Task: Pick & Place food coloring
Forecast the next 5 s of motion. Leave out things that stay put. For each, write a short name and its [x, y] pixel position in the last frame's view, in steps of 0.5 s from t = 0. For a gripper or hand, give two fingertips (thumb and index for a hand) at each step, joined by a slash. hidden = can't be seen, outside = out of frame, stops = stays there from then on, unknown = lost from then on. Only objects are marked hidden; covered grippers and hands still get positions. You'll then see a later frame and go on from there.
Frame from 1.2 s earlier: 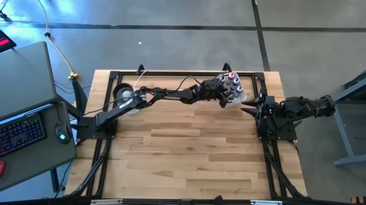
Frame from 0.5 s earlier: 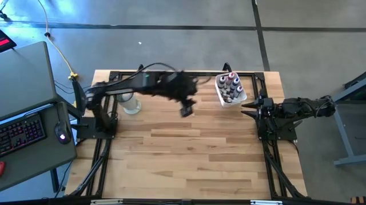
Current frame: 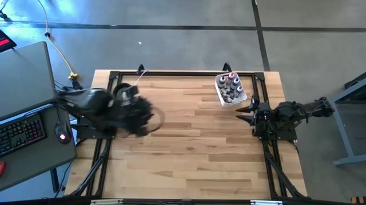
gloved human hand: outside outside outside outside outside outside [179, 203]/[180, 196] [181, 202]/[182, 195] [184, 202]/[185, 193] outside [20, 183]/[28, 179]
robot's left gripper: [153, 102]/[156, 111] [139, 116]/[140, 124] [141, 124]/[140, 132] [141, 127]/[140, 135] stops
robot's right gripper: [236, 115]/[236, 111] [232, 127]/[231, 123] [230, 116]/[231, 111] stops

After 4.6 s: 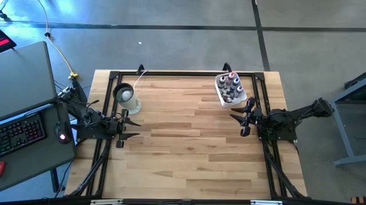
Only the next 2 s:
gloved human hand: outside [20, 183]/[28, 179] [40, 148]/[47, 143] [53, 127]/[60, 121] [55, 127]/[62, 122]

